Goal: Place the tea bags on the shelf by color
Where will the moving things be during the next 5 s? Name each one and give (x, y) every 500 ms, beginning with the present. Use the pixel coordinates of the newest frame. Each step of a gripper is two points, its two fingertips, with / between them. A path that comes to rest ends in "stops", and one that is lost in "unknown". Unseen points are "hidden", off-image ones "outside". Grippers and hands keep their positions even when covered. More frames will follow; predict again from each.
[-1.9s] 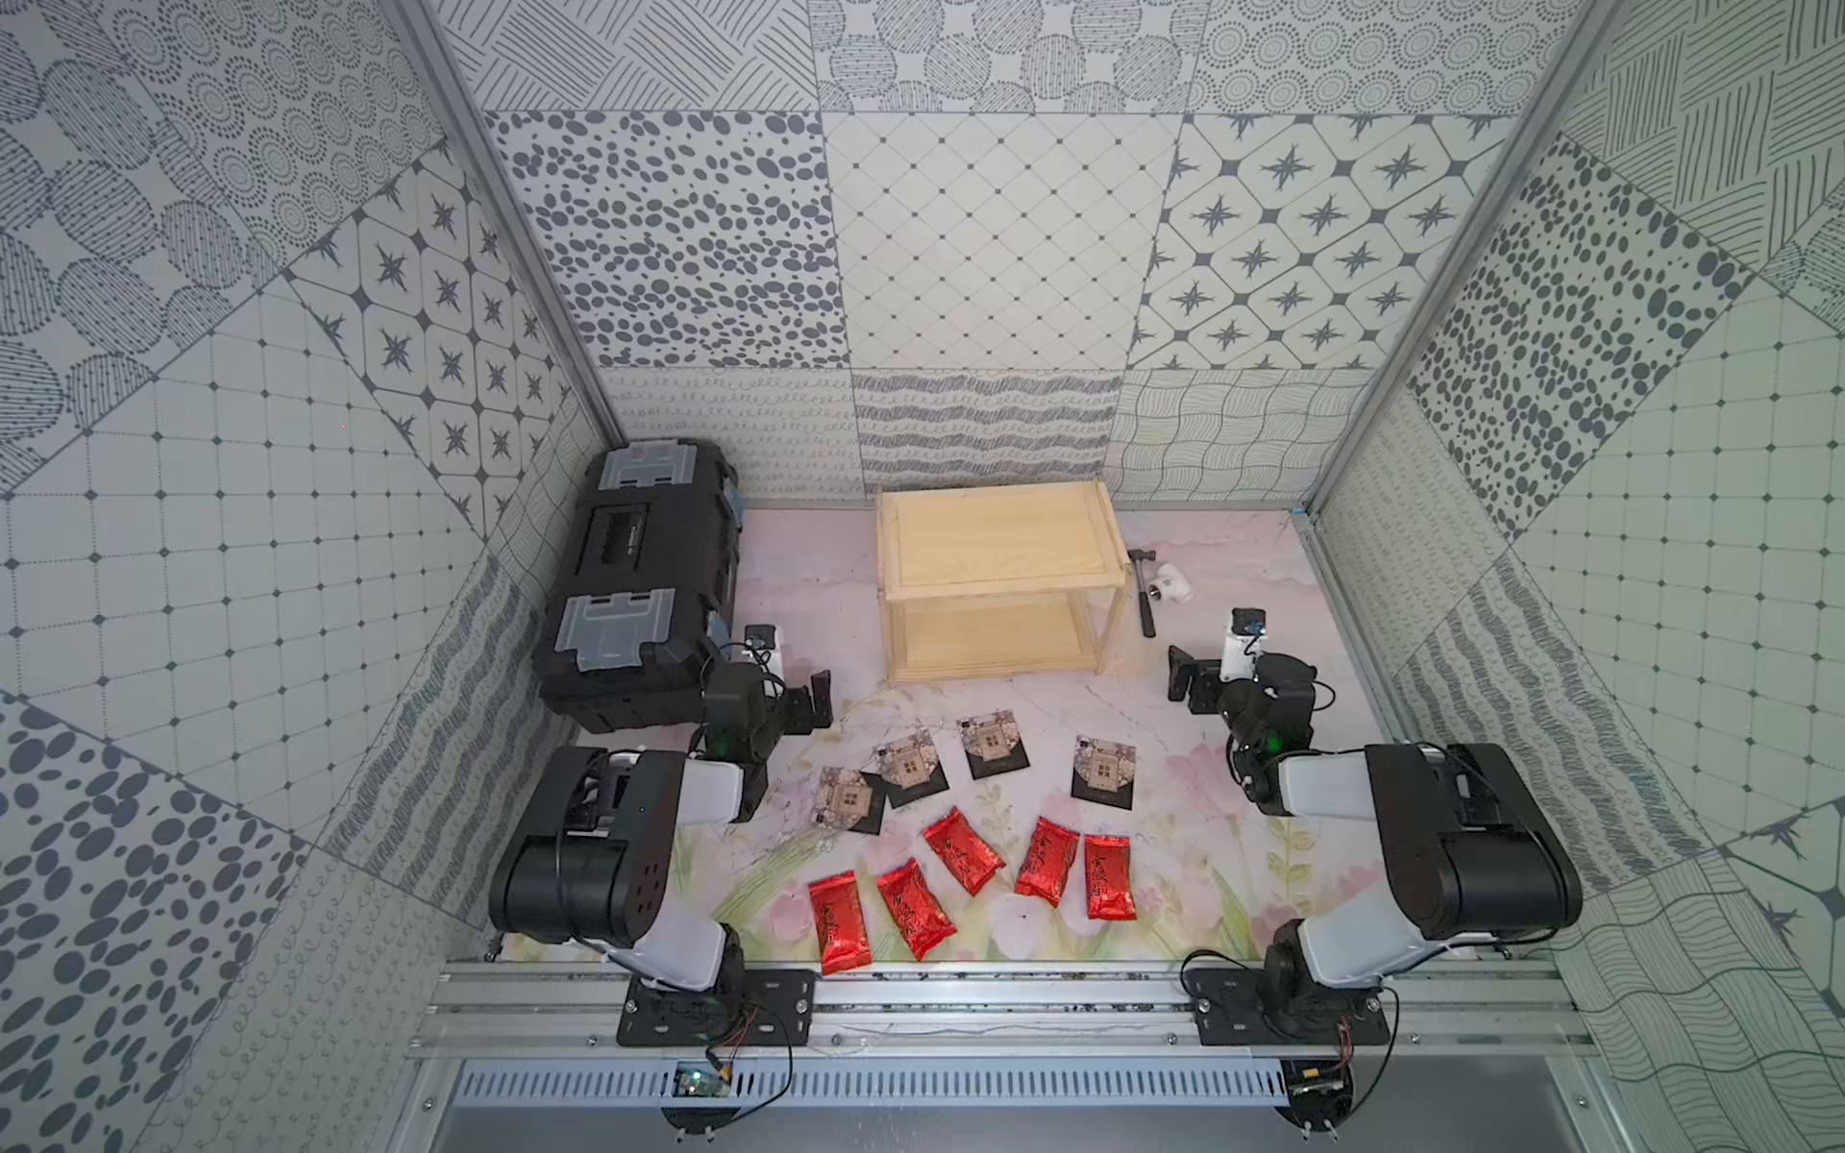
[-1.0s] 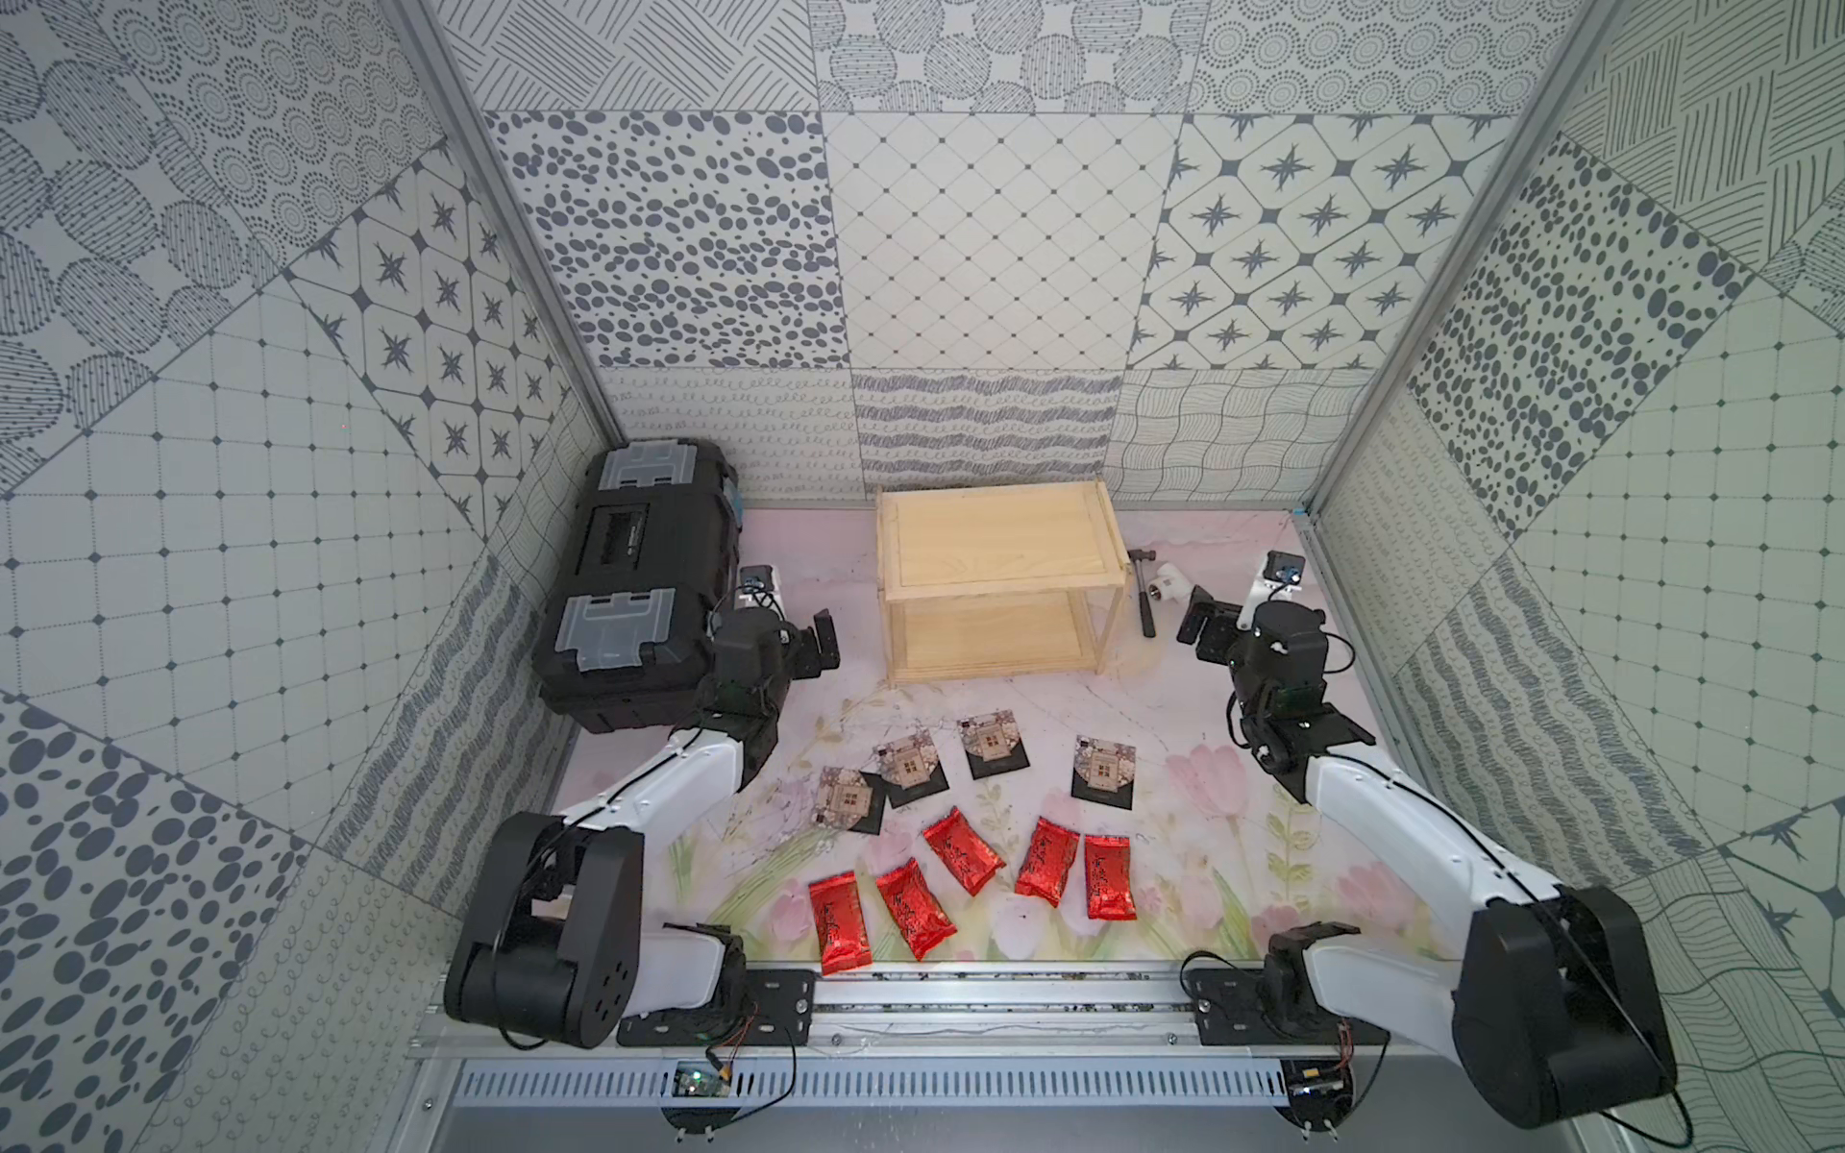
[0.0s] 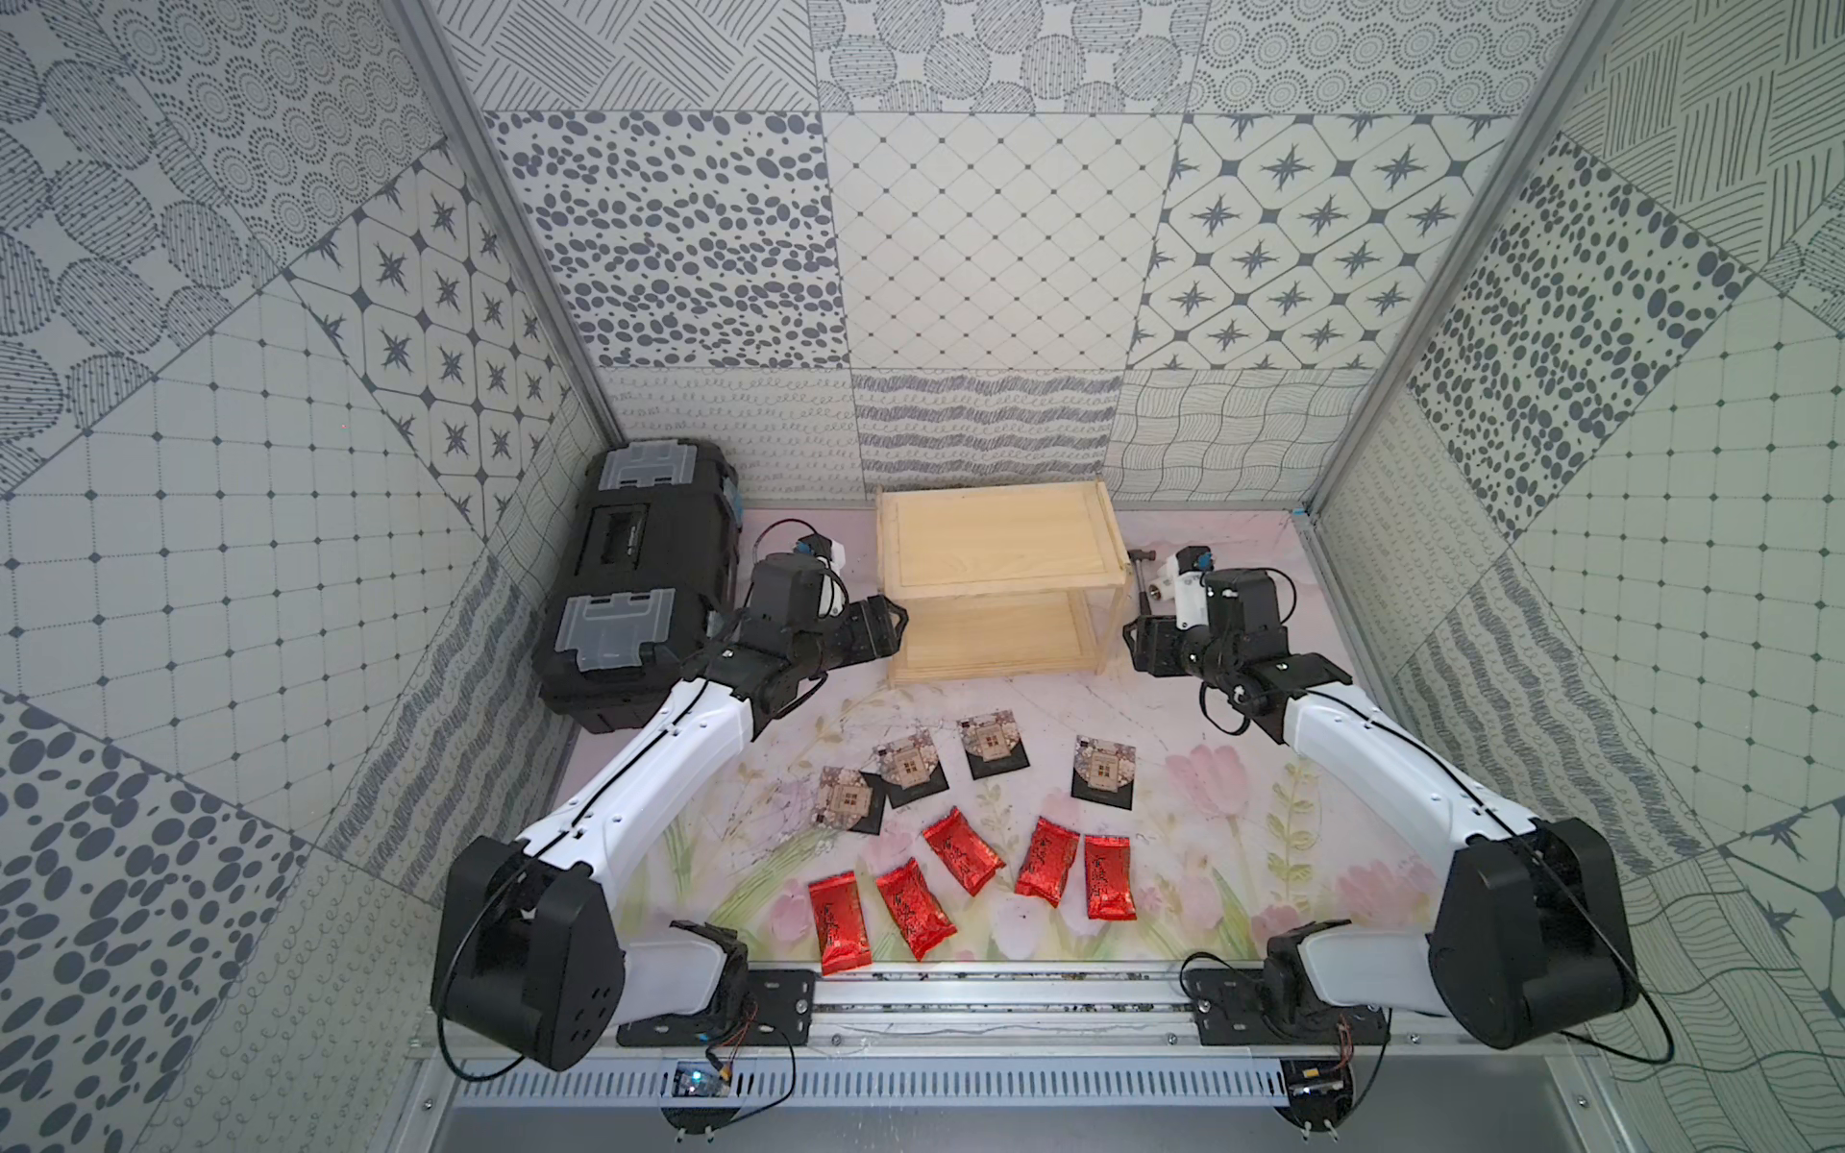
wooden shelf: (1000, 576) (1003, 568) (987, 547) (975, 538) stops
robot's left gripper: (855, 624)/(902, 613) (883, 606)/(907, 598) (875, 591)/(900, 582) (849, 584)/(879, 572) (847, 575)/(879, 562) (839, 580)/(876, 565) (852, 688)/(885, 675) (880, 760)/(910, 746) (880, 775)/(908, 761) (884, 760)/(912, 748) (885, 757)/(912, 745)
robot's right gripper: (1124, 630)/(1168, 629) (1102, 589)/(1137, 587) (1080, 560)/(1107, 559) (1058, 552)/(1085, 550) (1062, 550)/(1098, 549) (1066, 586)/(1105, 581) (962, 708)/(995, 694) (934, 744)/(969, 738) (933, 754)/(958, 753) stops

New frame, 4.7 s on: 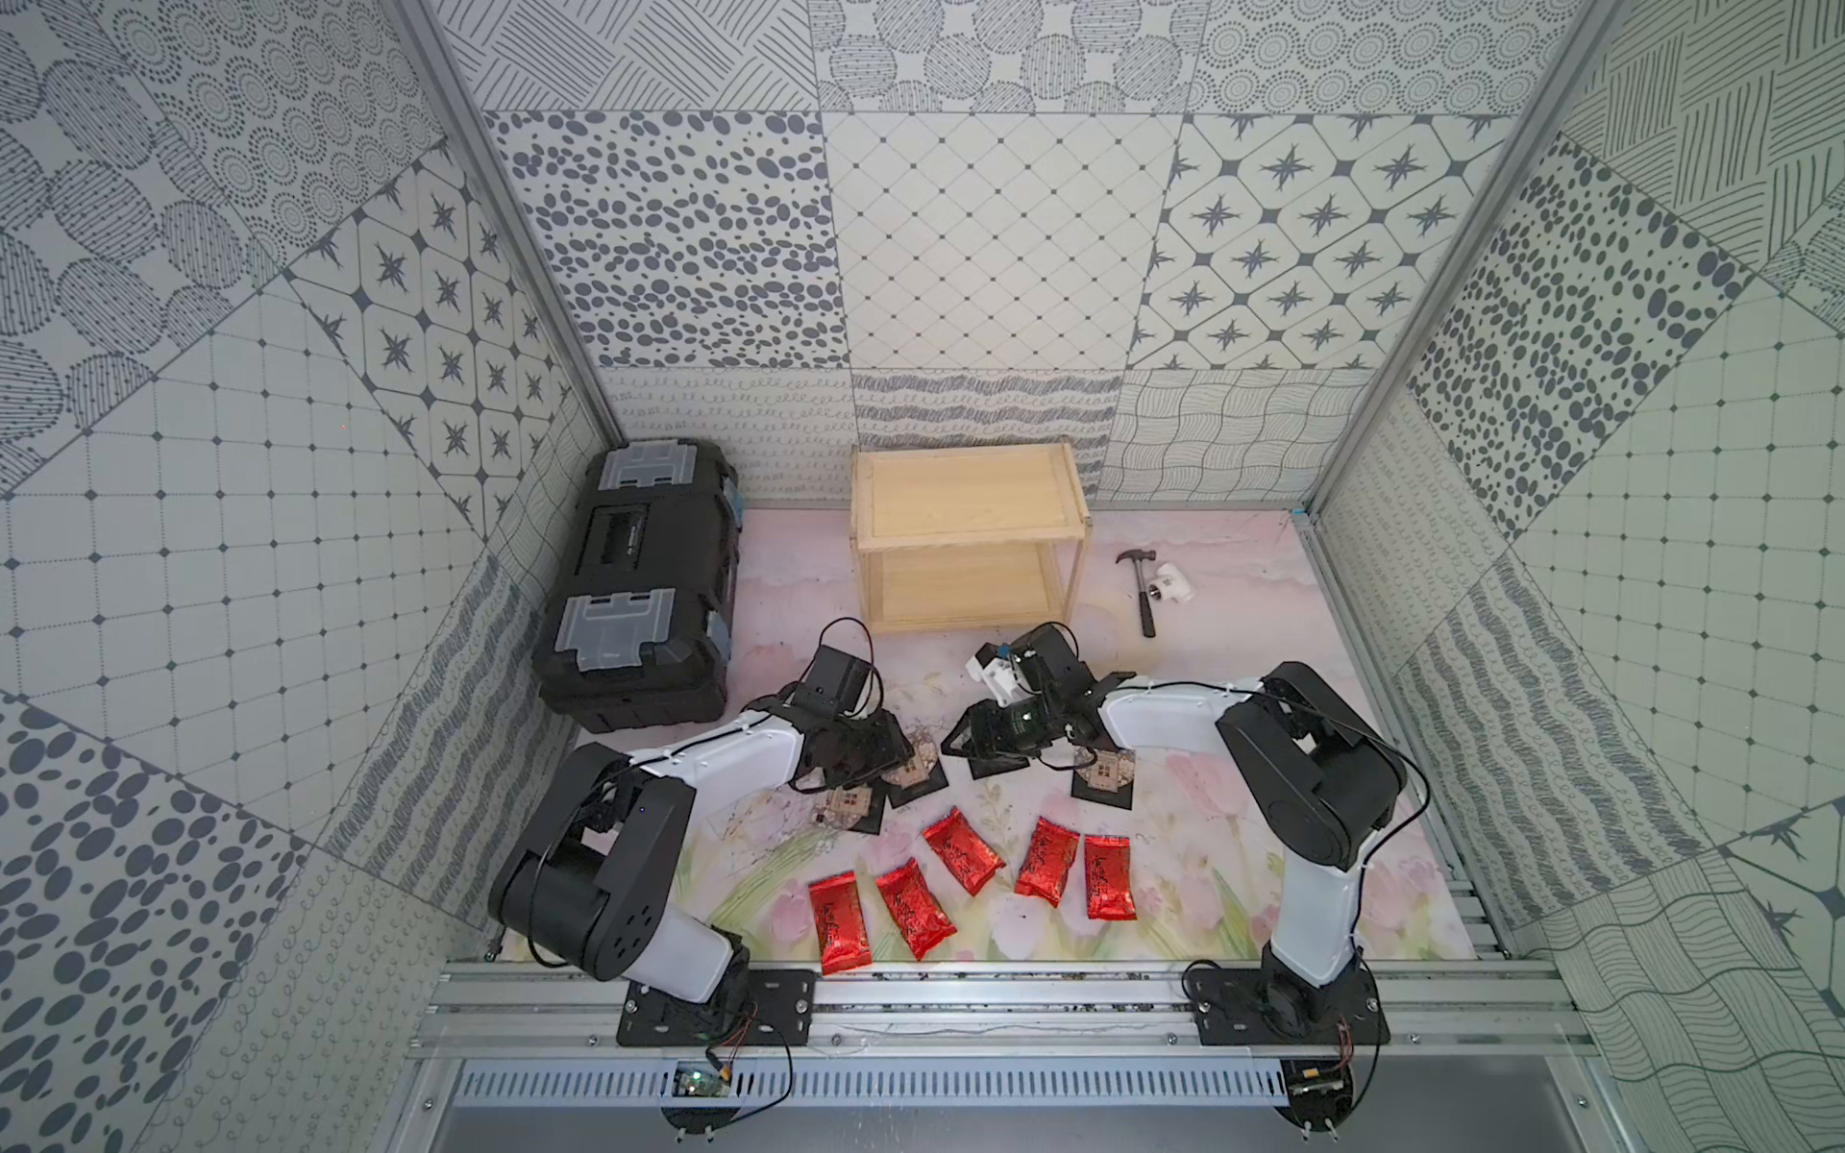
black and tan tea bag: (911, 767) (915, 765) (923, 749) (939, 711) (938, 560) (897, 498) stops
robot's left gripper: (883, 761)/(911, 748) (886, 755)/(913, 743) (887, 753)/(914, 741) (881, 711)/(909, 698) (861, 646)/(888, 631) (850, 645)/(877, 630) stops
robot's right gripper: (942, 750)/(963, 752) (935, 753)/(952, 757) (930, 747)/(932, 748) (950, 714)/(951, 715) (961, 540)/(961, 540) (912, 481)/(913, 482) (903, 491)/(904, 491) (900, 491)/(904, 496) (903, 487)/(916, 503) stops

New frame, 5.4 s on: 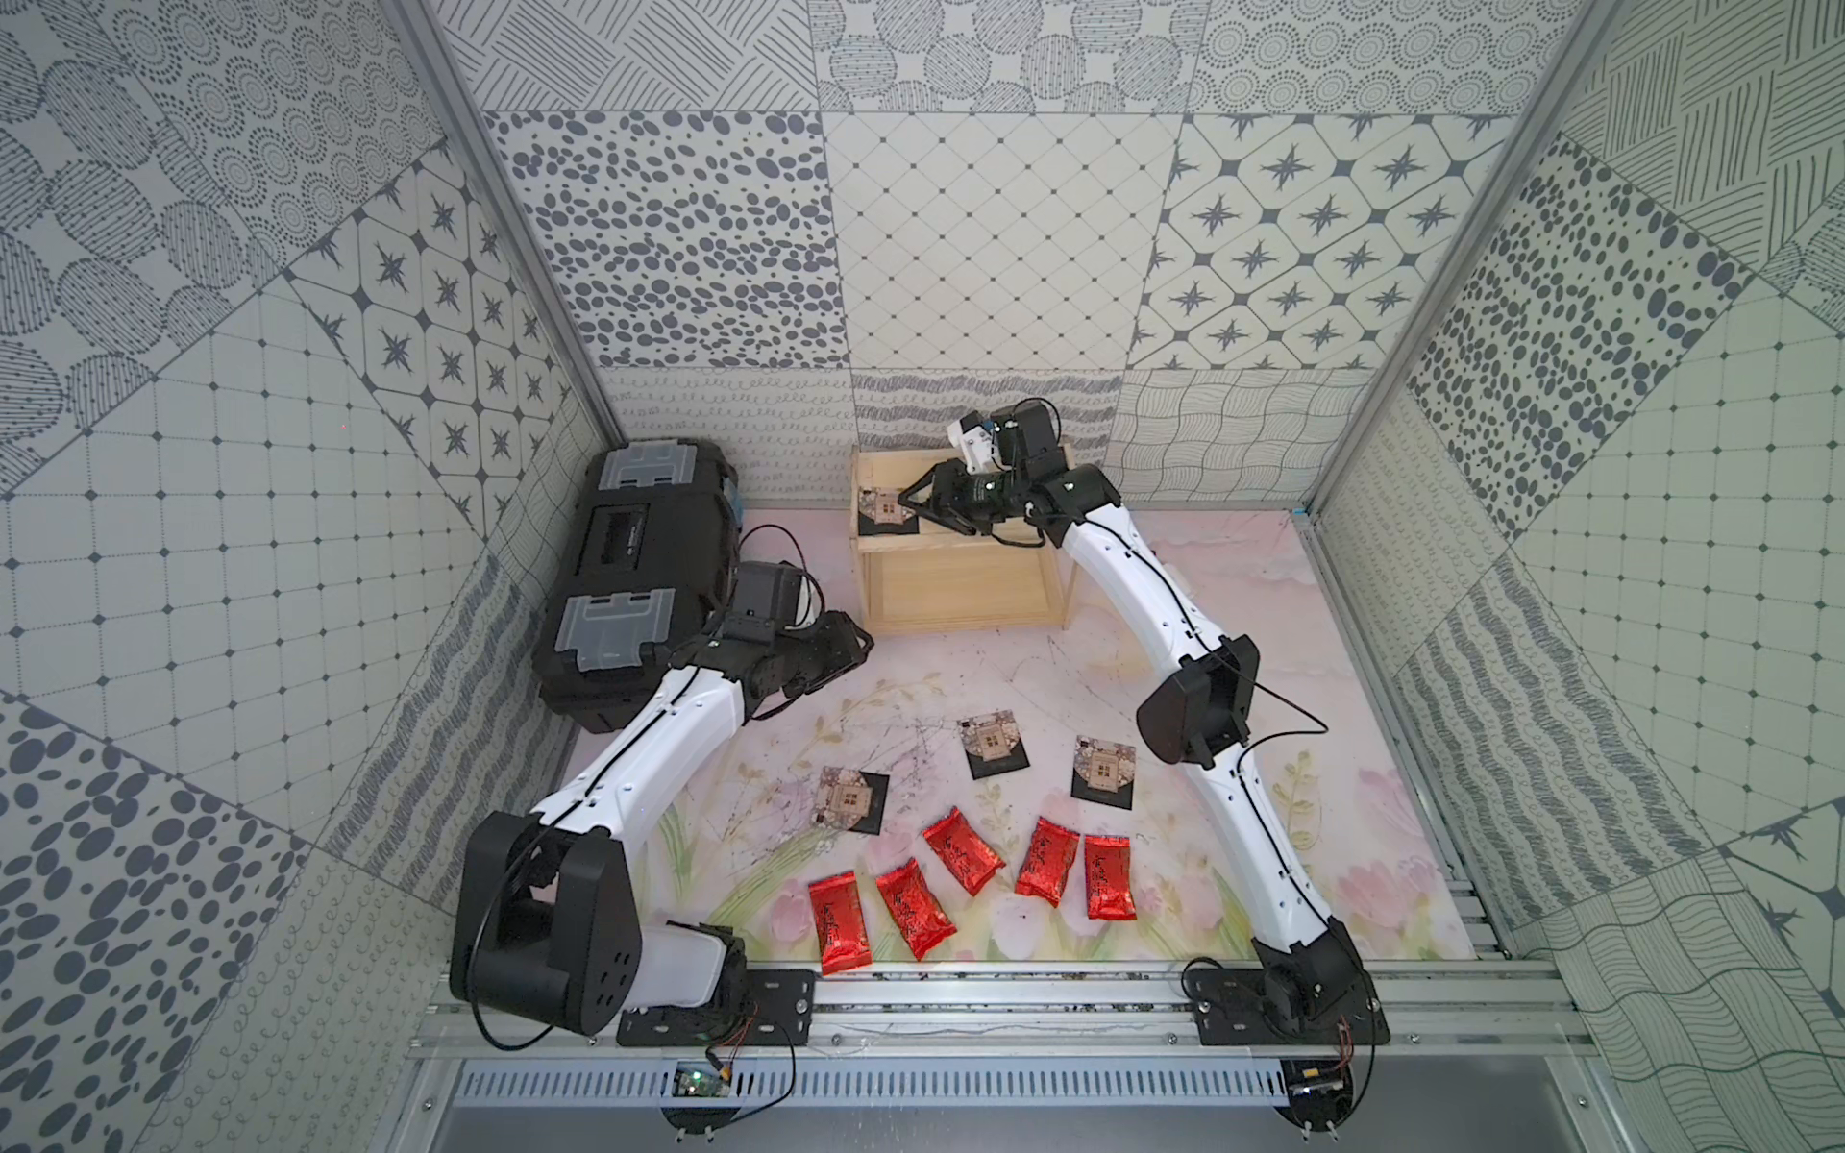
black and tan tea bag: (992, 744) (992, 744) (992, 744) (992, 744) (992, 744) (992, 743) (991, 738) (981, 697) (963, 689) (963, 683) (967, 668)
robot's left gripper: (841, 654)/(868, 639) (843, 656)/(871, 642) (907, 676)/(931, 667) (961, 705)/(982, 699) (963, 727)/(984, 720) (964, 730)/(985, 724) (957, 725)/(982, 716) (936, 700)/(964, 680) (938, 680)/(950, 670) (941, 671)/(942, 670) (950, 641)/(951, 640)
robot's right gripper: (899, 499)/(917, 511) (903, 497)/(922, 508) (937, 542)/(960, 545) (996, 701)/(1014, 701) (1013, 731)/(1029, 733) (1012, 739)/(1023, 745) (1010, 737)/(1011, 738) (997, 694)/(998, 695) (978, 691)/(979, 692) (977, 694)/(979, 697) (1016, 645)/(1020, 656)

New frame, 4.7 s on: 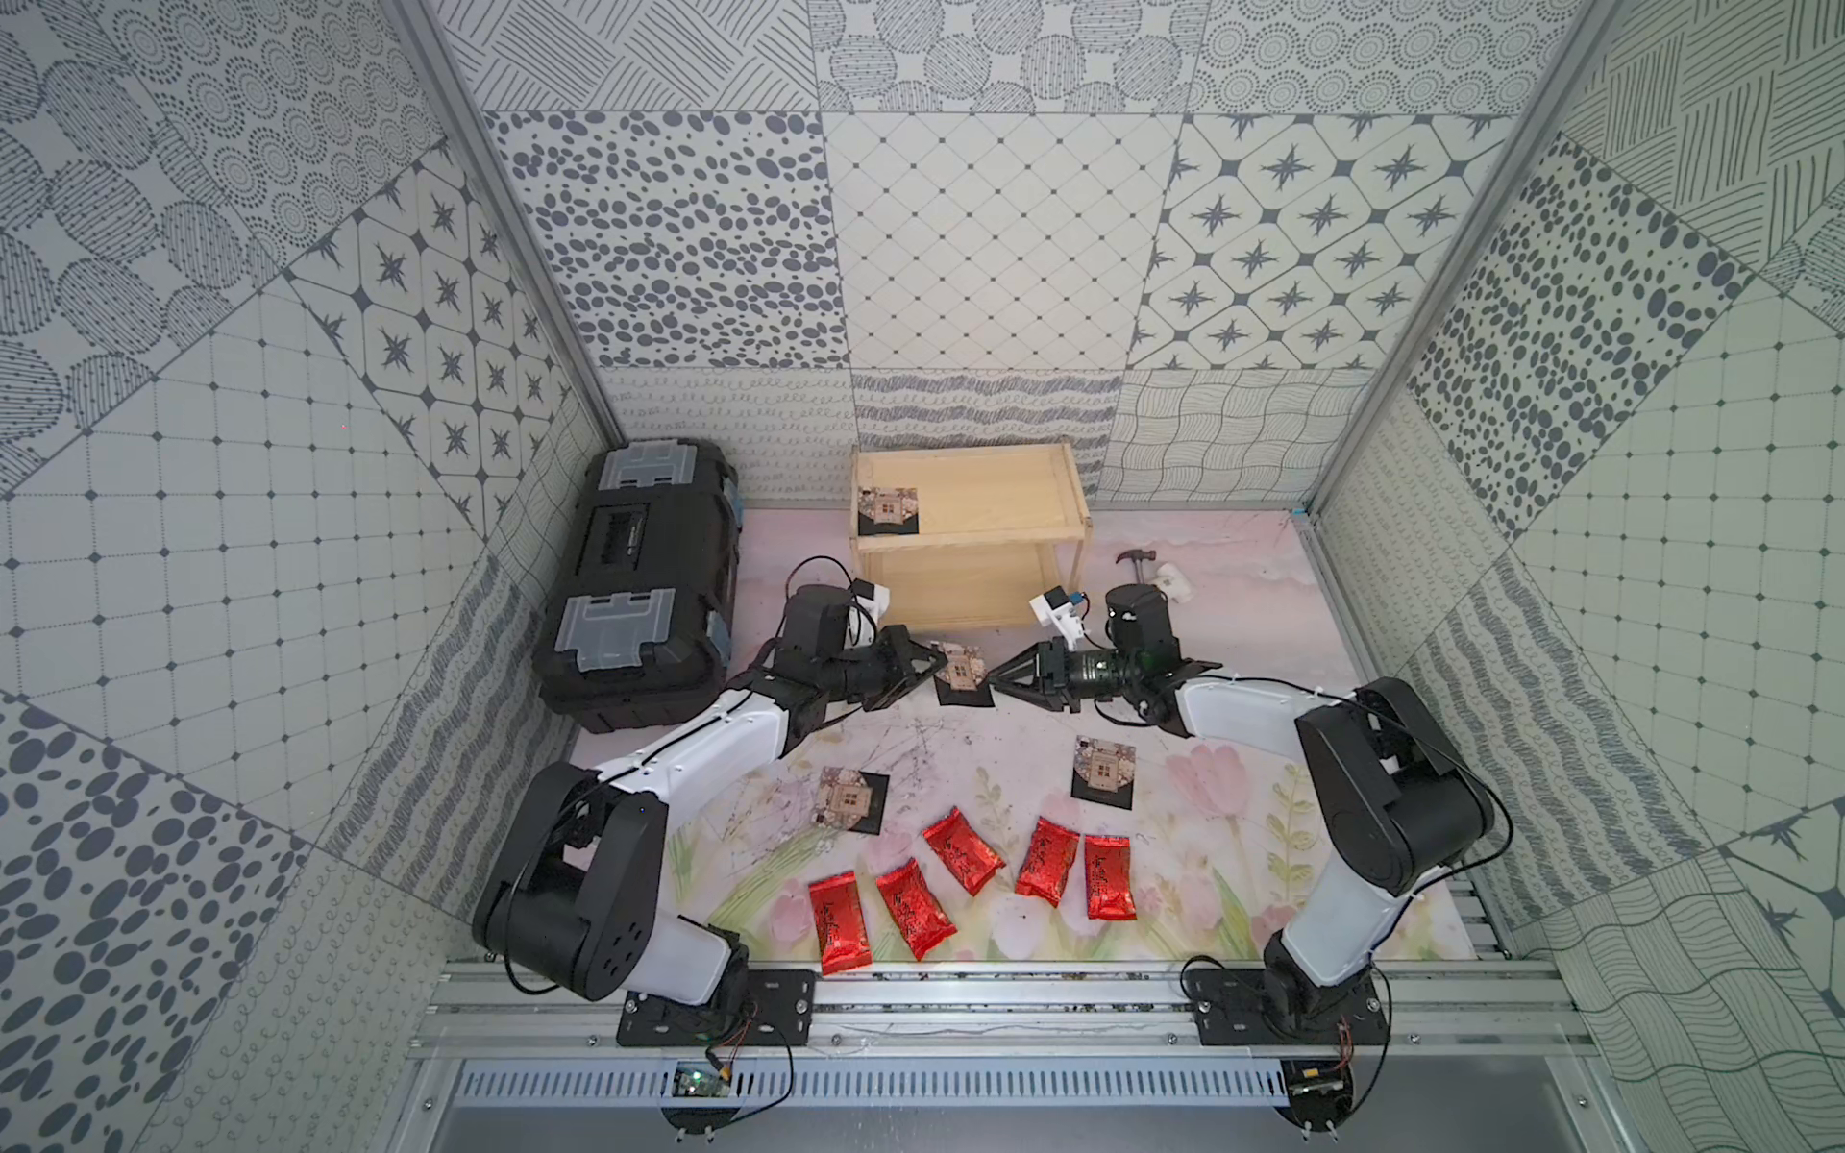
black and tan tea bag: (963, 675) (969, 663) (975, 652) (976, 653) (976, 653) (977, 649) (982, 614) (959, 516) (941, 482) (929, 490) (929, 497)
robot's left gripper: (941, 658)/(941, 657) (959, 637)/(960, 637) (963, 635)/(963, 635) (959, 638)/(959, 638) (958, 638)/(958, 638) (956, 638)/(956, 637) (947, 626)/(955, 621) (898, 548)/(913, 541) (861, 555)/(881, 546) stops
robot's right gripper: (991, 676)/(997, 684) (1011, 644)/(1014, 658) (988, 660)/(989, 660) (997, 649)/(998, 653) (998, 648)/(999, 649) (994, 647)/(994, 650) (1001, 632)/(1002, 633) (976, 492)/(977, 493) (955, 473)/(956, 473) (944, 483)/(945, 484) (944, 492)/(946, 494)

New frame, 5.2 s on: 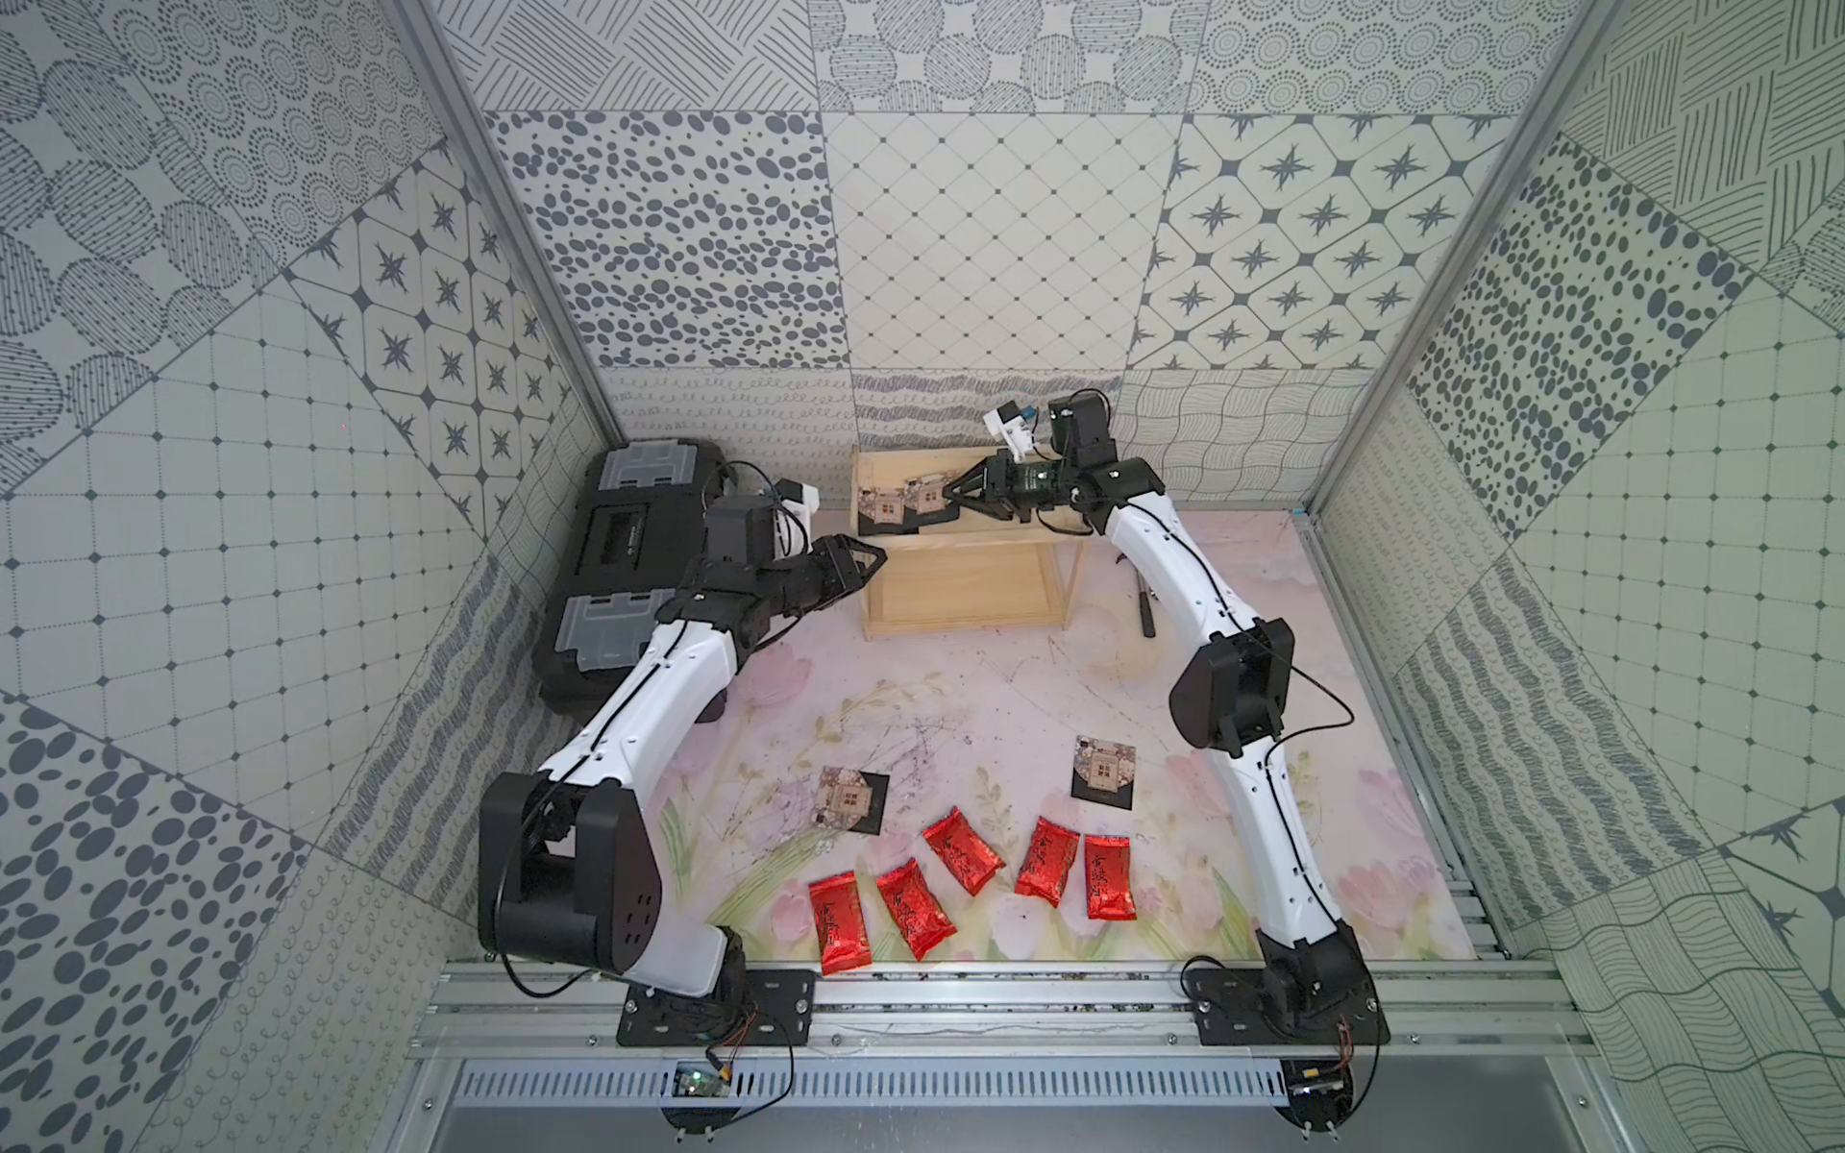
black and tan tea bag: (1104, 770) (1104, 770) (1104, 770) (1104, 770) (1104, 770) (1104, 770) (1104, 770) (1104, 770) (1095, 757) (1074, 738) (1074, 733)
robot's left gripper: (860, 565)/(880, 555) (860, 566)/(881, 557) (860, 566)/(881, 557) (861, 570)/(881, 560) (862, 572)/(881, 562) (886, 578)/(904, 570) (961, 648)/(982, 644) (979, 678)/(1002, 674) (975, 682)/(999, 678) stops
robot's right gripper: (943, 491)/(949, 496) (943, 488)/(956, 498) (944, 487)/(959, 497) (944, 492)/(958, 500) (945, 489)/(967, 499) (959, 496)/(989, 500) (1057, 640)/(1093, 636) (1105, 780)/(1138, 779) (1096, 786)/(1127, 787) (1043, 761)/(1071, 760) (1044, 760)/(1073, 759)

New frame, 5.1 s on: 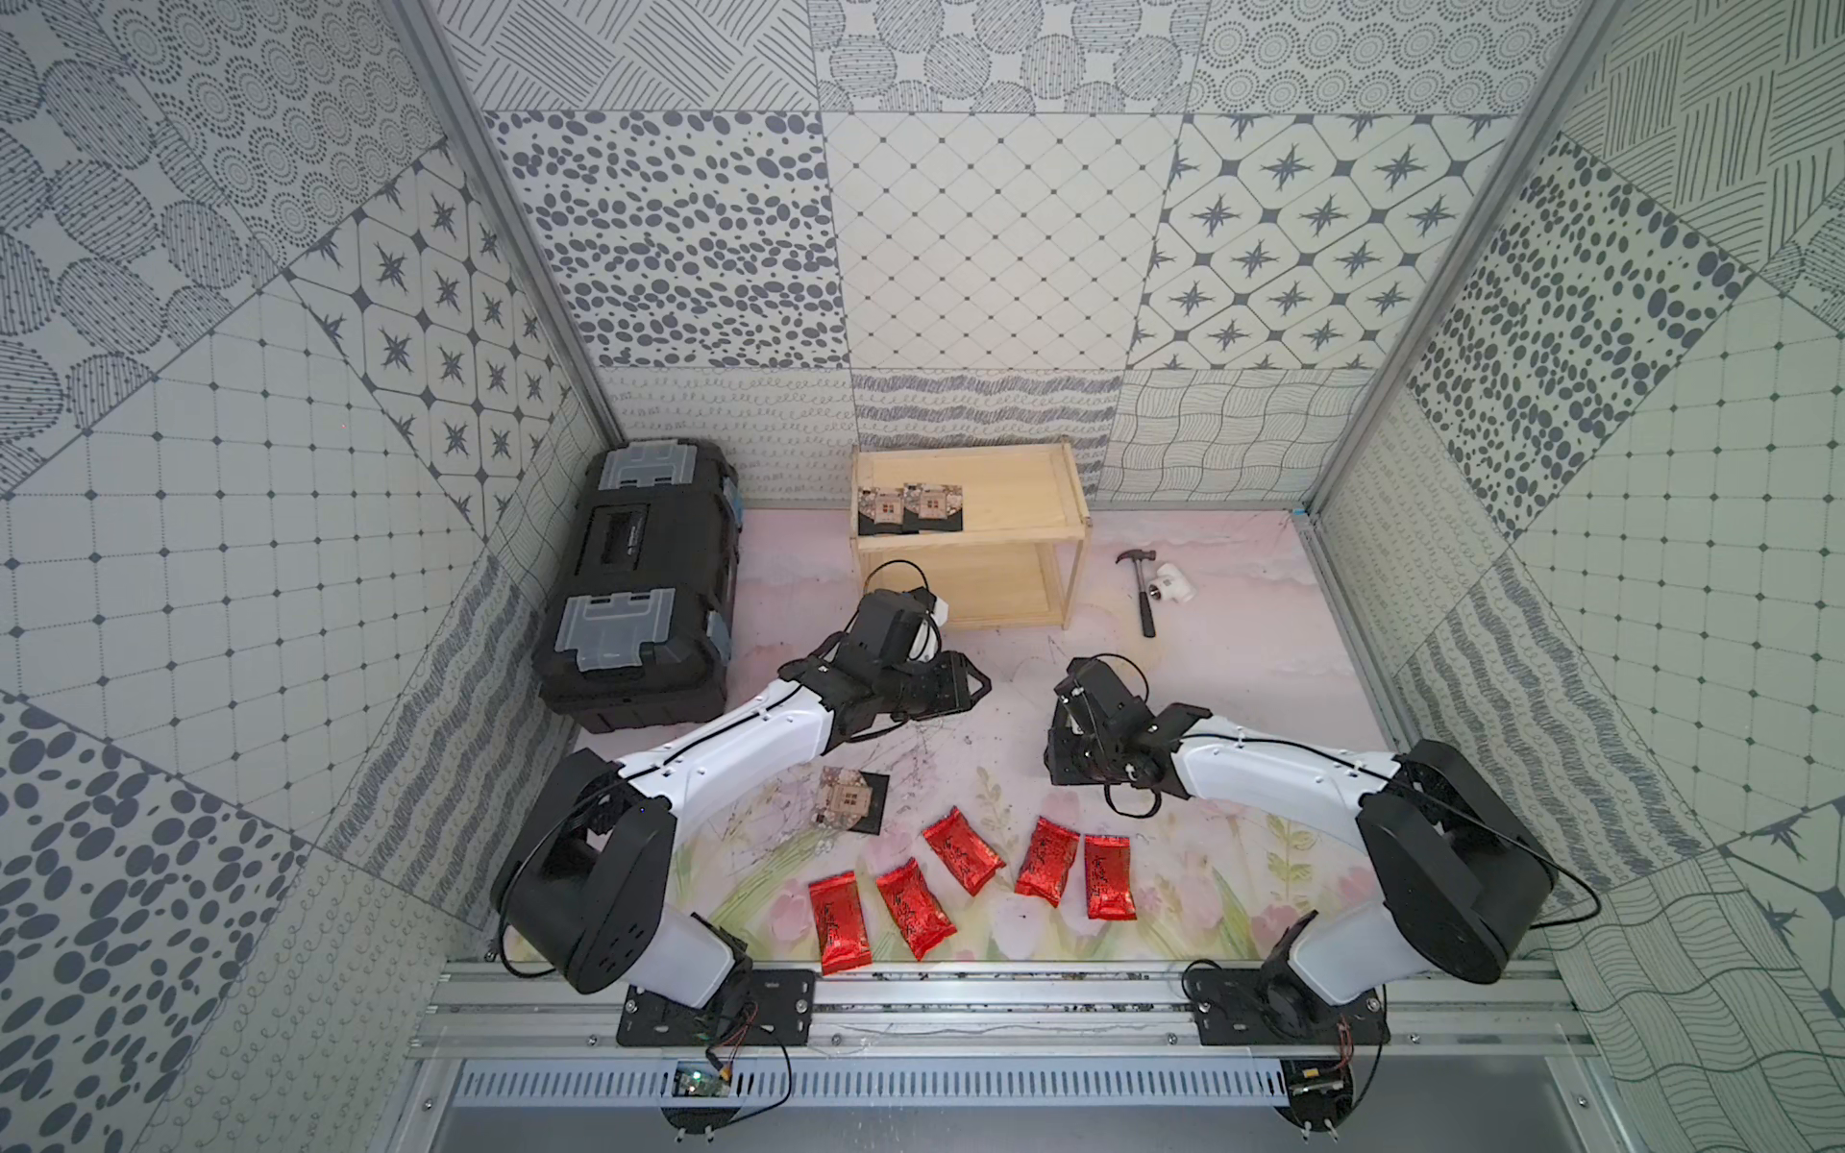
robot's left gripper: (966, 686)/(989, 681) (969, 681)/(991, 676) (966, 676)/(989, 671) (964, 677)/(988, 672) (965, 680)/(988, 674) (964, 682)/(987, 677) (973, 670)/(996, 666) (994, 673)/(1016, 669) (1021, 671)/(1043, 667) (1021, 677)/(1044, 674) (1022, 691)/(1041, 689)
robot's right gripper: (1046, 759)/(1075, 758) (1051, 767)/(1080, 765) (1055, 777)/(1085, 777) (1086, 750)/(1114, 755) (1080, 730)/(1105, 736) (1064, 712)/(1089, 715) (1064, 693)/(1088, 694) (1068, 727)/(1092, 730) (1069, 744)/(1093, 750) (1070, 719)/(1091, 726) (1066, 702)/(1087, 709)

